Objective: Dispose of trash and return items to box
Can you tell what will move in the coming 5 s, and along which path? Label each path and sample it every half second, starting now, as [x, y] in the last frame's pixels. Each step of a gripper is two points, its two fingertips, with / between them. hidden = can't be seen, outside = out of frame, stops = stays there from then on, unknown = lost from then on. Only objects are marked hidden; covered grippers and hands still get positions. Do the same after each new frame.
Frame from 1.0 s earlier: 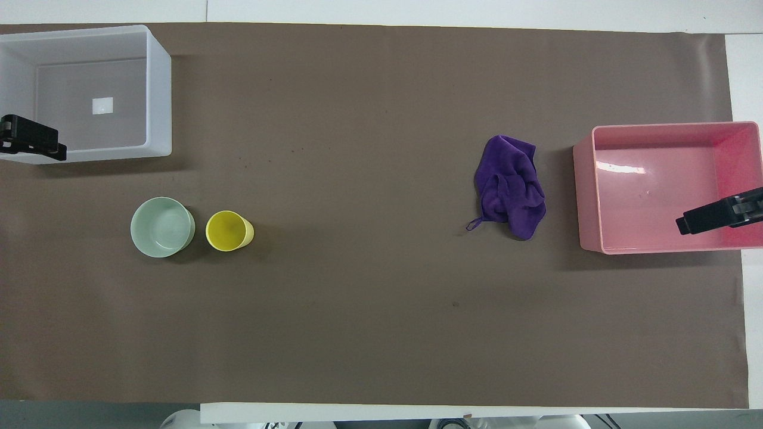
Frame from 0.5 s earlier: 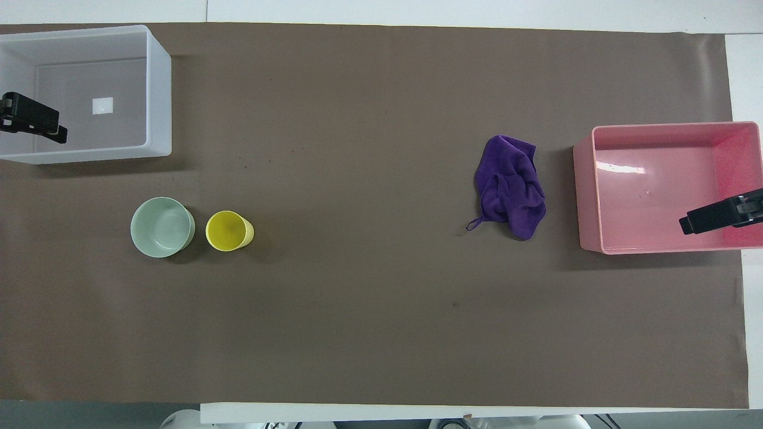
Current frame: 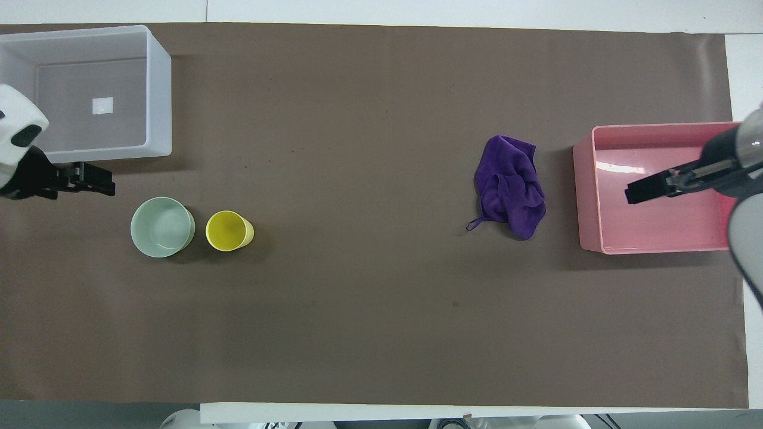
pale green bowl: [162, 228] [162, 228] [171, 242] [161, 238] [111, 198] [77, 101] [116, 99] stops
yellow cup: [229, 231] [229, 231] [229, 231] [229, 231] [229, 231] [229, 231] [229, 231] [229, 231] [229, 231] [229, 231] [194, 182]
purple cloth: [510, 186] [510, 186] [510, 186] [515, 179] [560, 172] [632, 176] [675, 193] [649, 204] [631, 203] stops
robot's left gripper: [109, 189]/[55, 193] [160, 250]/[119, 254] [153, 250]/[146, 250] [139, 242]/[137, 242] [80, 210]/[78, 210] [46, 103]/[44, 104] [91, 103]/[74, 108] [80, 117]/[29, 130] [215, 220]/[170, 231] [220, 234]/[205, 239] [187, 195]/[185, 196]
robot's right gripper: [687, 181]/[629, 196] [555, 175]/[511, 186] [534, 183]/[499, 191] [521, 185]/[514, 186] [563, 167]/[556, 168] [652, 170]/[643, 171] [687, 191]/[679, 191] [669, 200]/[650, 202] [690, 185]/[642, 191] [653, 174]/[602, 183] [713, 181]/[651, 191]

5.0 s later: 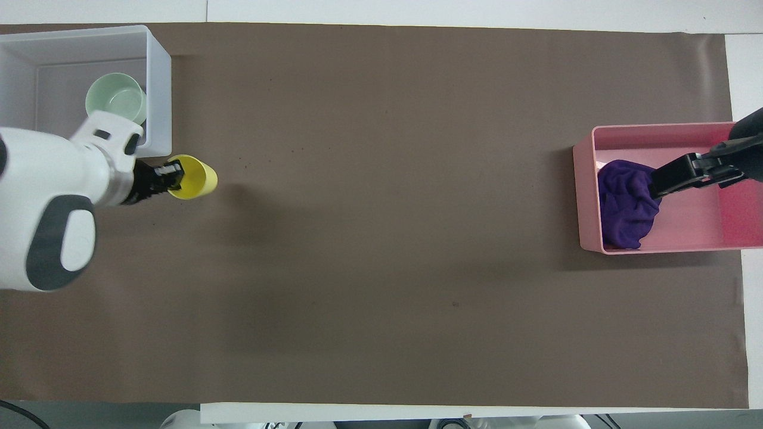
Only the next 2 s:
yellow cup: [191, 178] [110, 107] [102, 97] stops
robot's left gripper: [175, 184]/[173, 184] [57, 96]/[55, 97] [95, 97]/[78, 107] [80, 118]/[28, 136] [67, 189]/outside
robot's right gripper: [717, 181]/[654, 192] [738, 205]/[673, 214] stops

